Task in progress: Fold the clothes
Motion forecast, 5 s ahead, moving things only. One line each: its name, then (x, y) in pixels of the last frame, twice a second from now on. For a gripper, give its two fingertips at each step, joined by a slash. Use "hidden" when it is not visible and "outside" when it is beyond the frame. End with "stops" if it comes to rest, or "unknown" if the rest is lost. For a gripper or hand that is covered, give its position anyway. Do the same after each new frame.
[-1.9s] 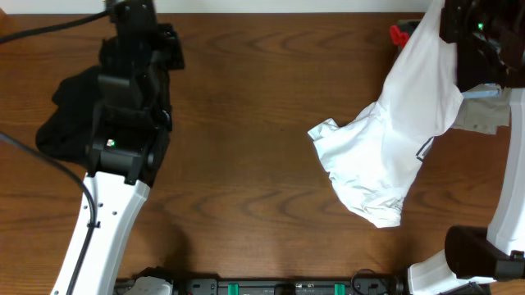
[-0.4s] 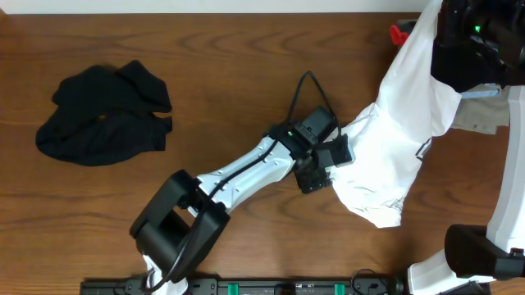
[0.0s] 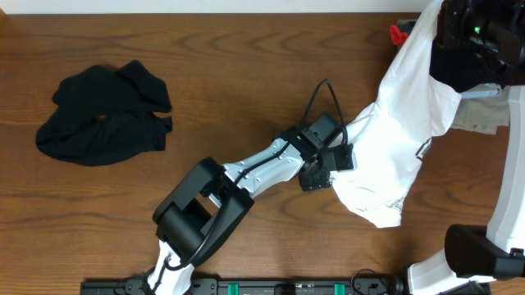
white t-shirt: (396, 125) (396, 125) (396, 125) (396, 125) (395, 125) (395, 125) (393, 124) (387, 122) (383, 120) (383, 120) (367, 111)
robot's left gripper: (328, 157)/(331, 183) (327, 144)/(331, 170) (336, 143)/(340, 166) (337, 148)/(341, 166) (337, 149)/(340, 168) (338, 149)/(342, 168) (335, 155)/(336, 156) (333, 129)/(333, 130) (329, 126)/(330, 128) (331, 132)/(331, 133) (271, 68)/(272, 69)

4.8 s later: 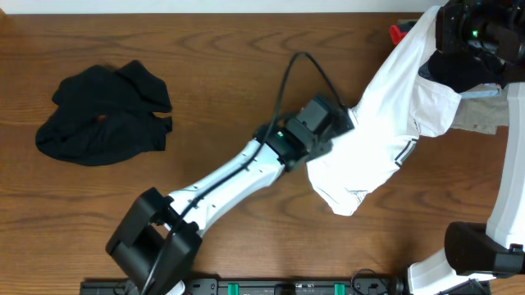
white t-shirt: (382, 120) (350, 100) (317, 81) (290, 61) (283, 37) (258, 14) (273, 44) (273, 66) (274, 89) (271, 87) (262, 48)
robot's left gripper: (321, 123)/(322, 124) (181, 4)/(182, 4) outside outside outside outside outside outside (18, 6)/(20, 7) outside outside
robot's right gripper: (439, 14)/(439, 14) outside outside outside outside outside outside outside outside outside outside

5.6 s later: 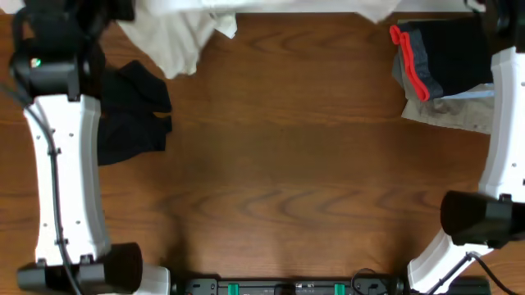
white t-shirt: (250, 2) (262, 61) (264, 79) (271, 94) (279, 116) (281, 123) (281, 116) stops
robot's left gripper: outside (140, 62)/(141, 62) (145, 115)/(146, 115) (147, 148)/(148, 147) (159, 182)/(160, 182) (172, 189)/(173, 189) (171, 150)/(172, 150) (171, 131)/(172, 131) (179, 116)/(179, 116) (166, 115)/(203, 110) (161, 156)/(200, 150)
robot's right gripper: outside (408, 27)/(408, 27) (397, 79)/(397, 79) (402, 108)/(402, 108) (412, 159)/(412, 159) (412, 179)/(412, 179) (411, 158)/(411, 158) (406, 145)/(406, 145) (401, 135)/(401, 135) (388, 133)/(409, 140) (389, 140)/(414, 148)

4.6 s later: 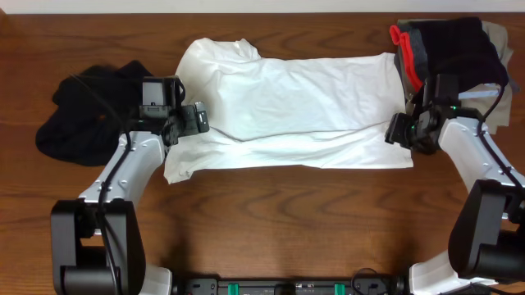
white t-shirt: (281, 111) (281, 111) (279, 113) (276, 114) (274, 115) (274, 116) (274, 116) (274, 116) (274, 124) (276, 137) (277, 141)
robot's left gripper: (166, 117)/(203, 112) (161, 167)/(199, 160) (160, 182)/(195, 174) (175, 169)/(176, 169) (166, 172)/(167, 172) (165, 172)/(166, 172) (165, 172)/(166, 172) (165, 172)/(166, 172) (164, 183)/(165, 182) (161, 202)/(162, 202) (143, 207)/(174, 201)
robot's right gripper: (387, 134)/(408, 142) (389, 143)/(414, 151) (391, 143)/(411, 149) (394, 143)/(409, 148) (389, 159)/(404, 164) (376, 159)/(388, 161) (381, 172)/(396, 175) (381, 168)/(392, 170) (387, 176)/(387, 176) (400, 186)/(400, 186) (396, 180)/(413, 187)

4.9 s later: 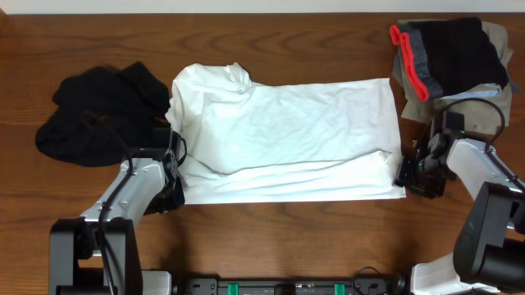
robot's left gripper: (151, 207)/(166, 204) (143, 197)/(183, 187) (150, 124)/(193, 118) (177, 49)/(214, 48) (193, 53)/(227, 55) (217, 69)/(226, 70) (217, 68)/(218, 68) (208, 110)/(210, 110) (200, 126)/(214, 127) (200, 83)/(222, 85) (213, 93)/(215, 93)
robot's right gripper: (395, 183)/(411, 190) (405, 149)/(422, 156) (377, 107)/(406, 111) (378, 74)/(410, 74) (375, 80)/(406, 79) (375, 82)/(406, 82) (376, 82)/(406, 82) (376, 82)/(406, 82) (375, 80)/(406, 79) (372, 83)/(403, 82) (372, 83)/(403, 83)

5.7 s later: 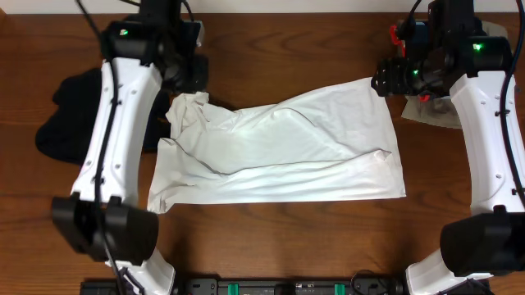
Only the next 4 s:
white t-shirt: (280, 150) (280, 150) (280, 150) (279, 151) (279, 154) (279, 154) (279, 154) (279, 148) (280, 138)
robot's left gripper: (199, 81)/(199, 81) (200, 100)/(217, 101) (211, 110)/(212, 110) (202, 103)/(202, 104) (204, 113)/(205, 113) (204, 108)/(205, 108) (204, 108)/(205, 108) (204, 92)/(205, 92) (195, 71)/(196, 71)
robot's right gripper: (372, 83)/(403, 82) (372, 83)/(403, 83) (372, 83)/(403, 82) (372, 83)/(403, 83) (364, 64)/(391, 60) (347, 76)/(369, 72) (341, 87)/(360, 82) (350, 86)/(350, 86) (377, 64)/(378, 64)

